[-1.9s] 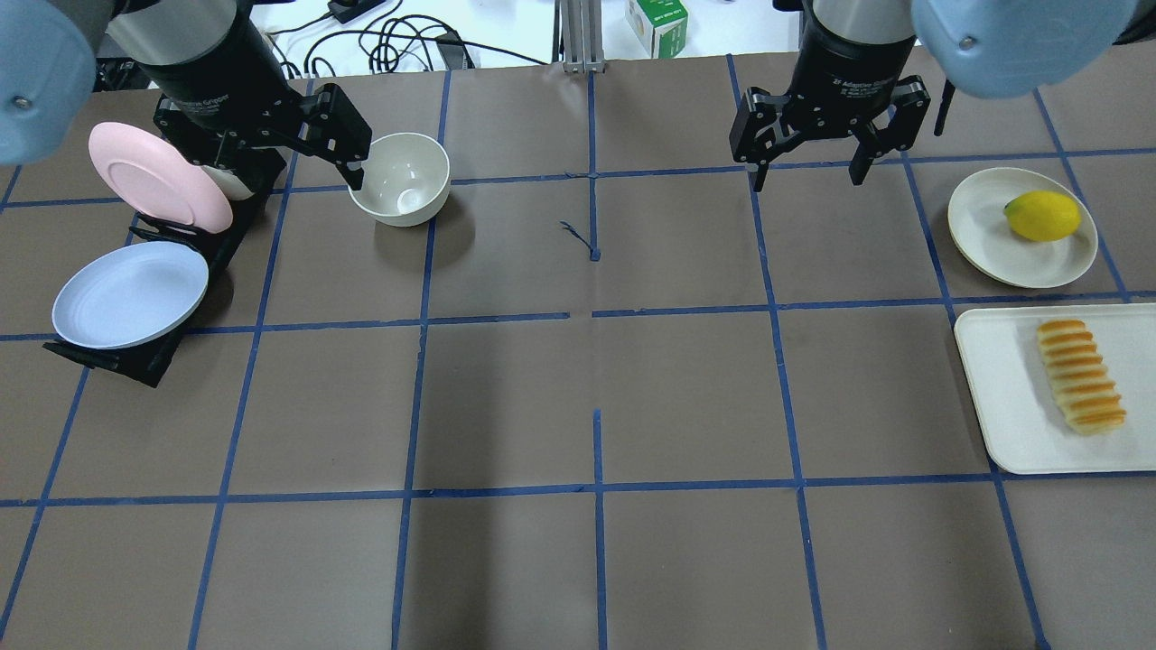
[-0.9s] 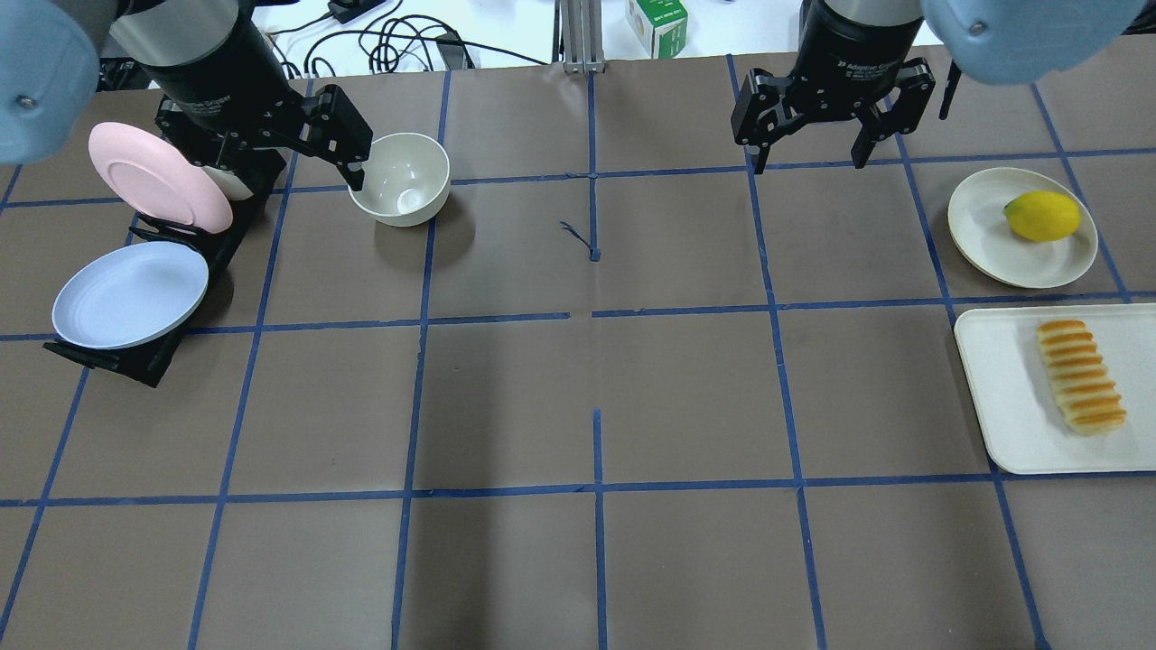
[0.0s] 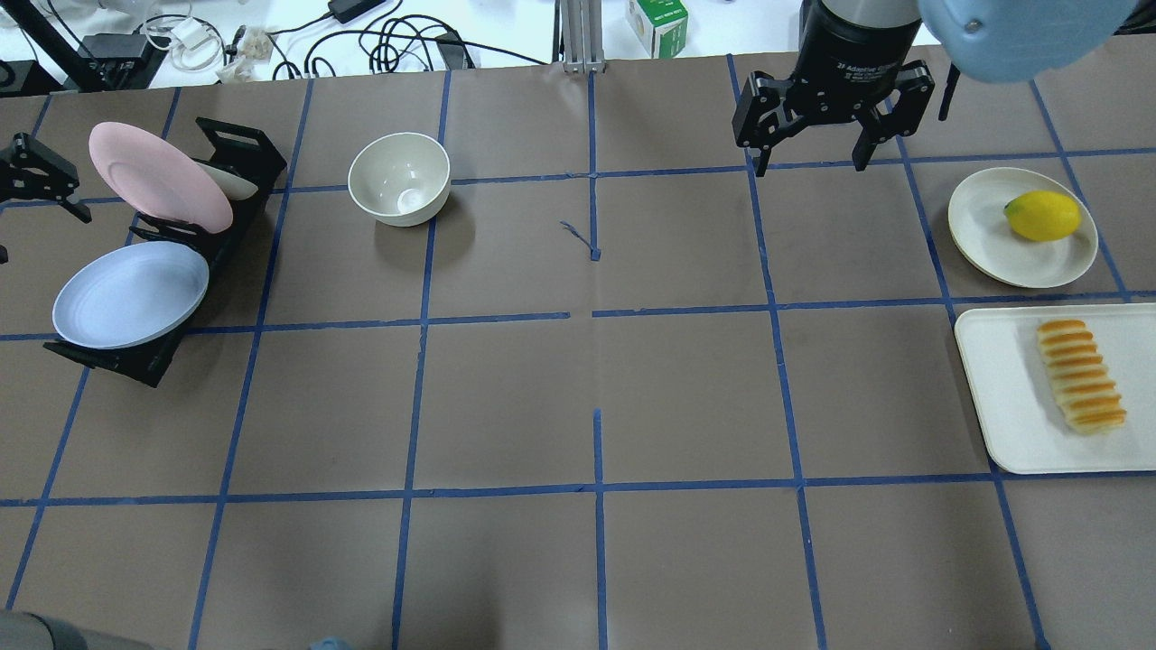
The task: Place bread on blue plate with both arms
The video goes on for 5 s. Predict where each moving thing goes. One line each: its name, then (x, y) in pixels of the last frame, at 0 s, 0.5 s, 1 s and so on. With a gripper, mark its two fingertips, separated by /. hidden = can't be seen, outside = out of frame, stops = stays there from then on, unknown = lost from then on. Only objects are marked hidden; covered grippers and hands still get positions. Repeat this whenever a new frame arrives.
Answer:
blue plate: (130, 294) (130, 294) (130, 294) (130, 294) (130, 294) (119, 297) (128, 309) (282, 264) (414, 270) (546, 275) (603, 286)
robot's left gripper: (11, 257)/(86, 221) (15, 309)/(79, 274) (28, 325)/(80, 296) (53, 325)/(80, 309) (64, 318)/(64, 318) (46, 315)/(46, 315) (53, 319)/(53, 319) (208, 268)/(208, 268) (404, 251)/(404, 251) (521, 300)/(521, 300) (547, 317)/(547, 317)
robot's right gripper: (760, 171)/(852, 166) (769, 171)/(861, 166) (776, 168)/(869, 165) (776, 169)/(868, 166) (775, 169)/(868, 166) (803, 164)/(895, 158) (919, 176)/(1009, 175) (1027, 239)/(1111, 240) (1064, 322)/(1142, 318) (1049, 360)/(1121, 354) (1043, 362)/(1112, 354)

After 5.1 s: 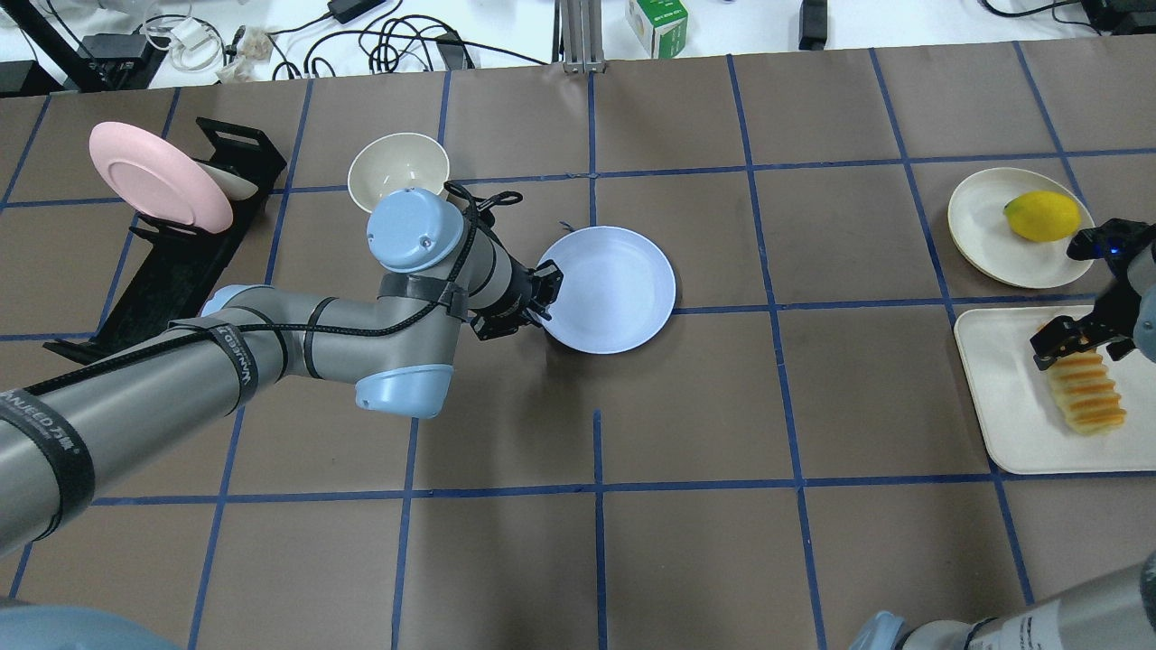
ridged golden bread: (1080, 376) (1094, 384) (1110, 374) (1090, 358) (839, 314) (735, 299) (637, 285) (618, 271) stops
robot's left gripper: (544, 317)/(545, 317) (492, 316)/(530, 292) (410, 249)/(485, 231) (346, 202)/(439, 190) (287, 233)/(382, 228) (274, 235)/(368, 231) (266, 234)/(360, 229) stops
robot's right gripper: (1042, 363)/(1111, 355) (1066, 371)/(1101, 367) (1102, 363)/(1111, 362) (1008, 307)/(1018, 306) (802, 277)/(810, 277) (659, 251)/(666, 251) (614, 257)/(627, 257) (583, 251)/(636, 252) (599, 228)/(665, 225) (722, 190)/(806, 184) (775, 189)/(868, 186)

